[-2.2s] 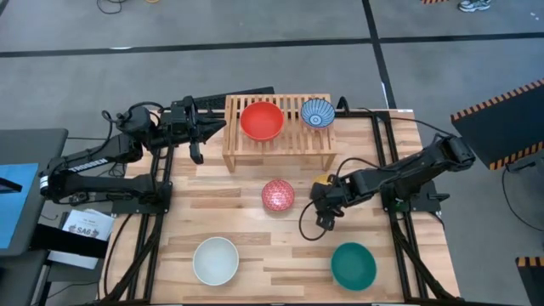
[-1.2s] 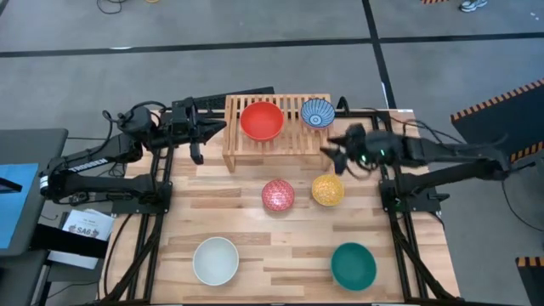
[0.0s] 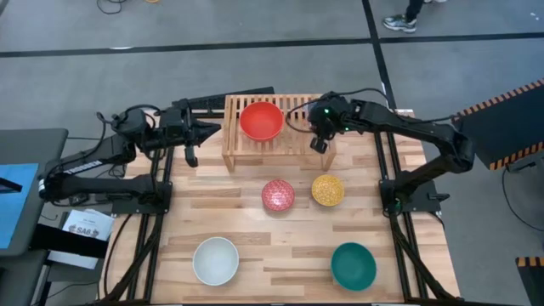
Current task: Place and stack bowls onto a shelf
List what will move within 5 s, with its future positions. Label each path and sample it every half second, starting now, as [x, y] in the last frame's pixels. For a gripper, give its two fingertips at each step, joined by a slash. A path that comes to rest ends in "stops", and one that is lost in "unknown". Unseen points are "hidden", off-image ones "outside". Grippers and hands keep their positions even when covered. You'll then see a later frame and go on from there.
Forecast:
blue striped bowl: [318, 113] [304, 156] [298, 218] [297, 226] stops
robot's left gripper: [220, 125]/[220, 125] [207, 124]/[207, 124] [211, 128]/[211, 128] [211, 128]/[211, 128] [211, 128]/[211, 128] [211, 127]/[211, 127] [216, 132]/[216, 132] [224, 137]/[224, 137] [224, 136]/[224, 136] stops
robot's right gripper: [309, 131]/[310, 129] [297, 174]/[297, 172] [294, 239]/[294, 237] [291, 243]/[291, 241] [292, 251]/[291, 241] [301, 237]/[300, 224] [320, 212]/[325, 202] [318, 209]/[323, 199] [318, 211]/[322, 201] [317, 208]/[319, 204] [310, 204]/[310, 203]

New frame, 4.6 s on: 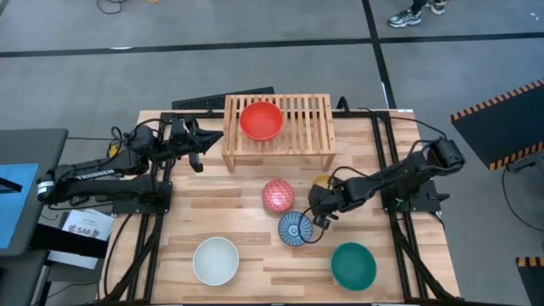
yellow patterned bowl: [326, 190] [317, 188] [300, 180] [306, 130] [308, 119] stops
robot's left gripper: [223, 132]/[223, 132] [219, 135]/[219, 135] [212, 137]/[212, 137] [213, 132]/[213, 132] stops
robot's right gripper: [317, 206]/[318, 204] [308, 203]/[309, 202] [294, 197]/[294, 195] [300, 141]/[300, 140] [304, 136]/[304, 135] [305, 138]/[305, 137] [304, 139]/[304, 135] [299, 137]/[299, 132] [297, 132]/[298, 127] [302, 130]/[306, 120] [310, 160]/[312, 147]

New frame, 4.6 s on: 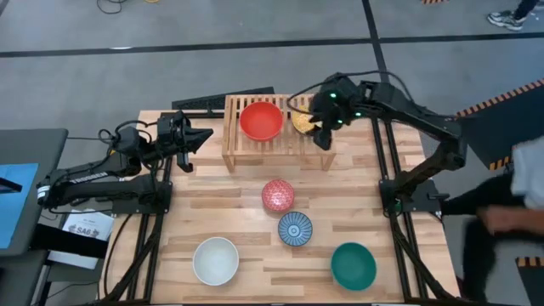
blue striped bowl: [295, 229] [295, 229] [295, 229] [295, 229] [295, 229] [295, 229] [295, 229] [295, 229] [297, 232] [299, 236] [301, 238]
pink patterned bowl: [278, 196] [278, 196] [278, 196] [278, 196] [278, 196] [278, 196] [279, 196] [282, 197] [290, 173] [300, 142] [308, 120]
robot's left gripper: [212, 130]/[212, 130] [213, 132]/[213, 132] [214, 135]/[214, 135] [225, 161]/[225, 161] [239, 200]/[239, 200] [240, 193]/[240, 193] [242, 187]/[242, 187] [242, 179]/[242, 179] [224, 161]/[224, 161] [220, 157]/[220, 157] [220, 158]/[220, 158]
robot's right gripper: [305, 135]/[309, 123] [311, 171]/[314, 159] [302, 219]/[303, 207] [302, 211]/[307, 200] [305, 223]/[311, 213] [289, 191]/[298, 187] [290, 202]/[300, 197] [291, 199]/[296, 197] [295, 184]/[296, 183] [306, 155]/[306, 155] [325, 109]/[326, 109]

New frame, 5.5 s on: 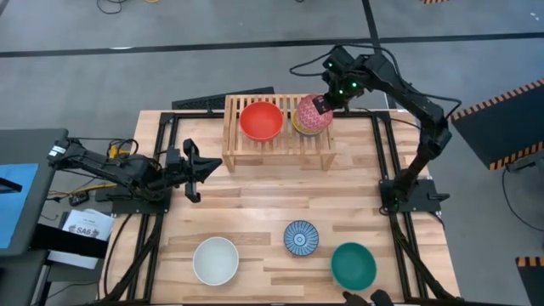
robot's left gripper: [222, 160]/[222, 160] [222, 160]/[222, 160] [222, 160]/[222, 160] [222, 160]/[222, 160] [222, 159]/[222, 159] [222, 157]/[222, 157] [224, 157]/[224, 157] [225, 158]/[225, 158] [228, 169]/[228, 169] stops
robot's right gripper: [324, 109]/[325, 108] [323, 110]/[324, 110] [317, 113]/[319, 113] [317, 113]/[319, 112] [316, 112]/[323, 108] [324, 106]/[330, 101] [332, 143]/[333, 137] [318, 170]/[318, 163] [310, 177]/[310, 170] [303, 178]/[303, 171] [327, 229]/[331, 222]

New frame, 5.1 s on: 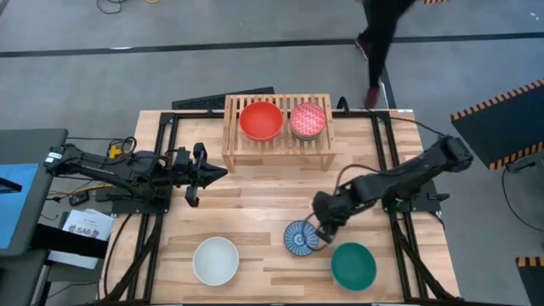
blue striped bowl: [301, 238] [301, 238] [301, 239] [300, 241] [311, 227] [320, 207] [305, 185] [307, 178] [320, 178] [315, 138] [316, 116]
robot's right gripper: [323, 231]/[327, 224] [314, 226]/[320, 221] [310, 235]/[316, 231] [308, 239]/[313, 235] [315, 220]/[316, 219] [322, 198]/[323, 198] [307, 176]/[307, 175] [308, 167]/[308, 166] [322, 168]/[323, 167] [322, 127]/[323, 126] [325, 105]/[326, 105]

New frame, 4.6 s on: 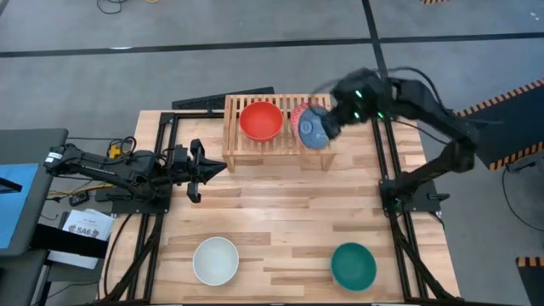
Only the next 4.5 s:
blue striped bowl: [313, 128] [317, 113] [312, 114] stops
robot's right gripper: [321, 118]/[322, 118] [327, 108]/[328, 108] [321, 109]/[322, 109] stops

